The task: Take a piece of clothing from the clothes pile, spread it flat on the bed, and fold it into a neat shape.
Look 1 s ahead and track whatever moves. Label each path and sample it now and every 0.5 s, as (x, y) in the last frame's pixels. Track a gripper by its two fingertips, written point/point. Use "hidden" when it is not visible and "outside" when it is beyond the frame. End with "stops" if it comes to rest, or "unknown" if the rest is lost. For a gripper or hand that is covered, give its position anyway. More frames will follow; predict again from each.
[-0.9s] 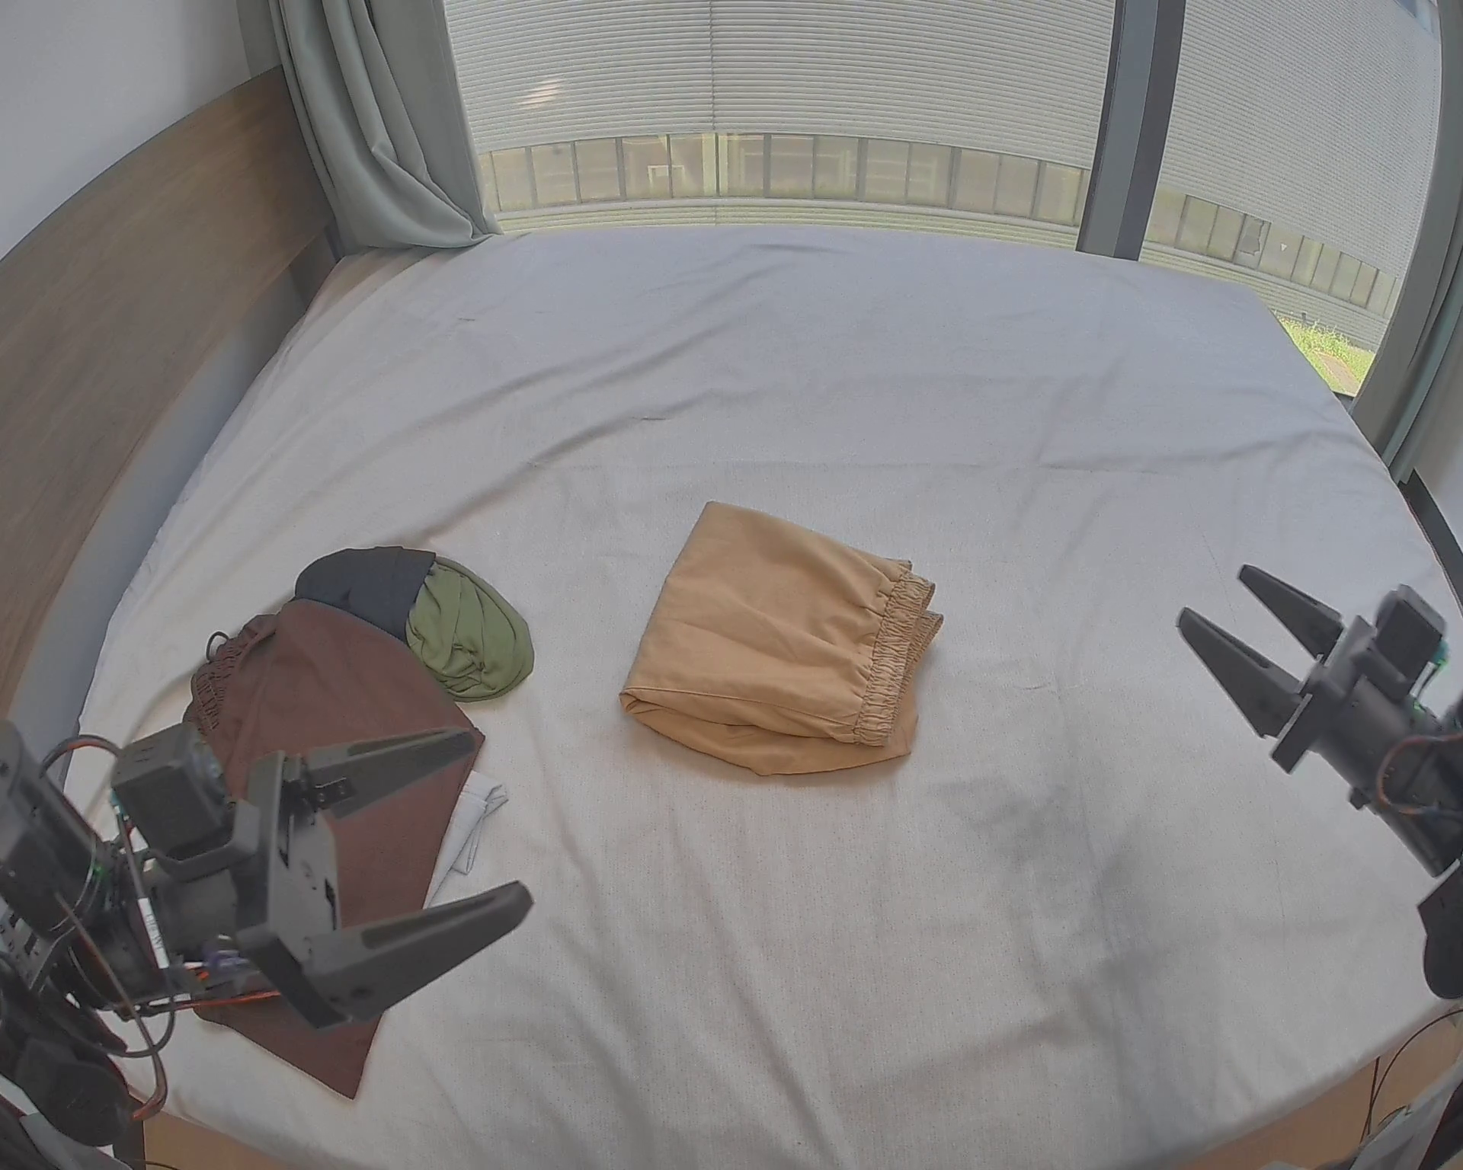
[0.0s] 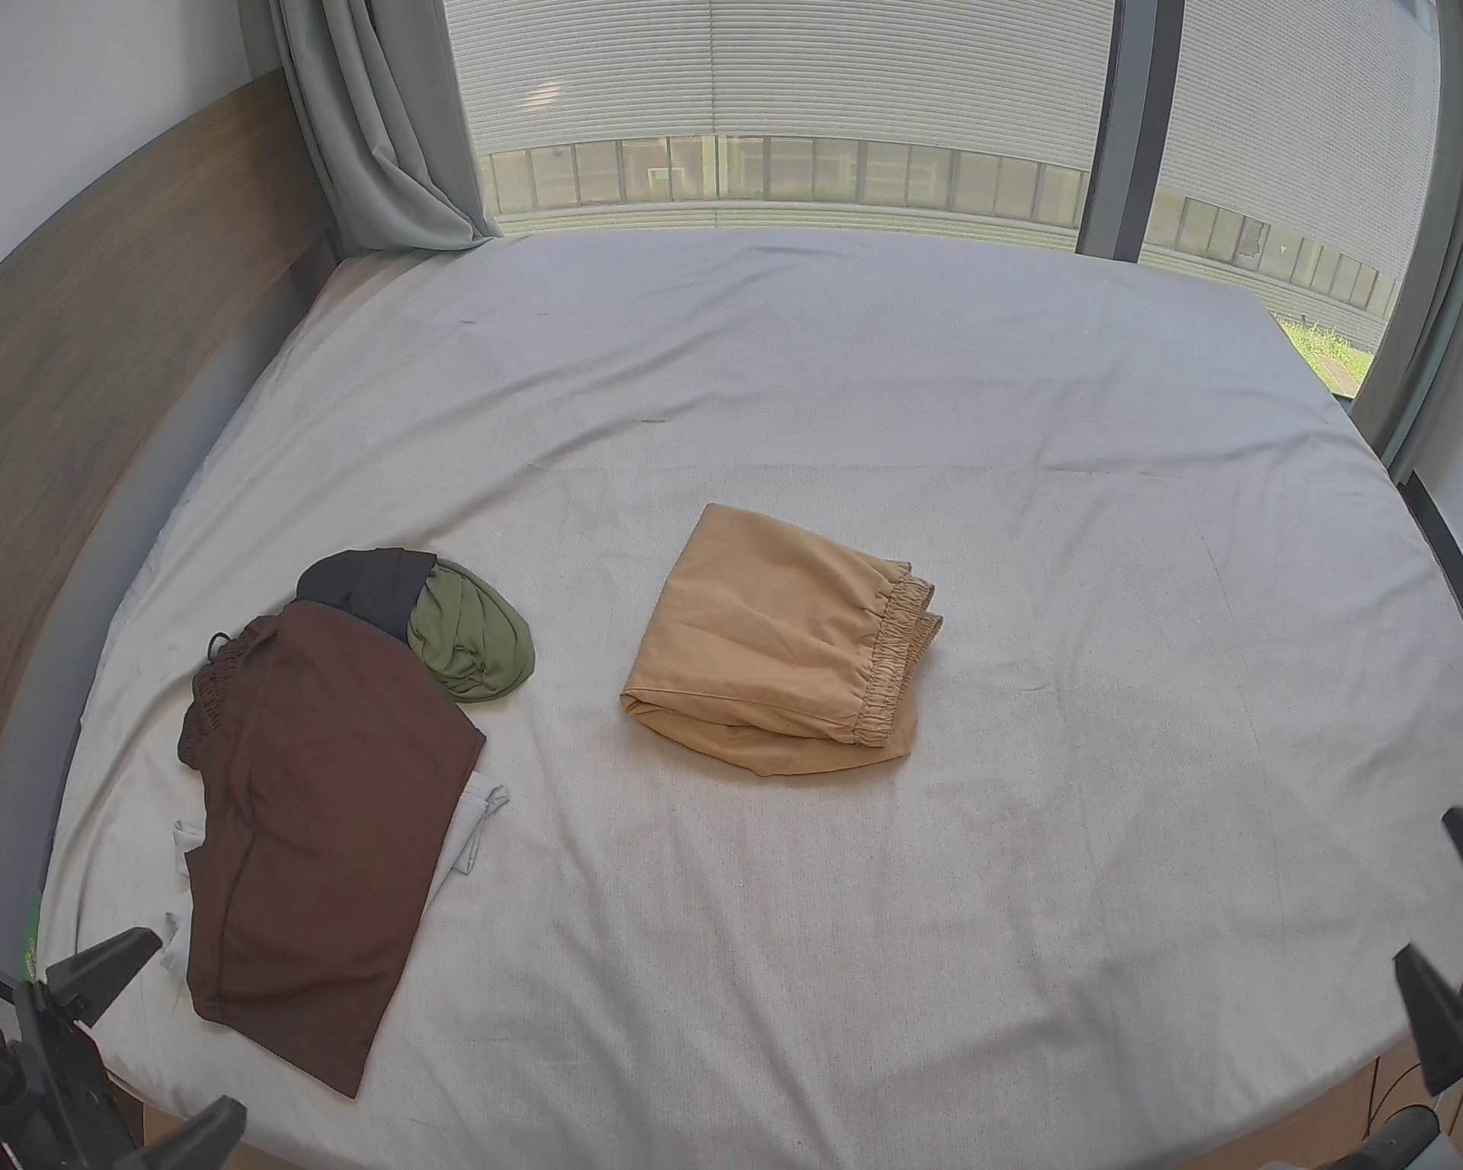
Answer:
robot's left gripper: (153, 937)/(231, 1096) (124, 985)/(223, 1110) (59, 976)/(161, 1030)
robot's right gripper: (1405, 947)/(1448, 815) (1367, 983)/(1441, 930) (1377, 981)/(1453, 926)

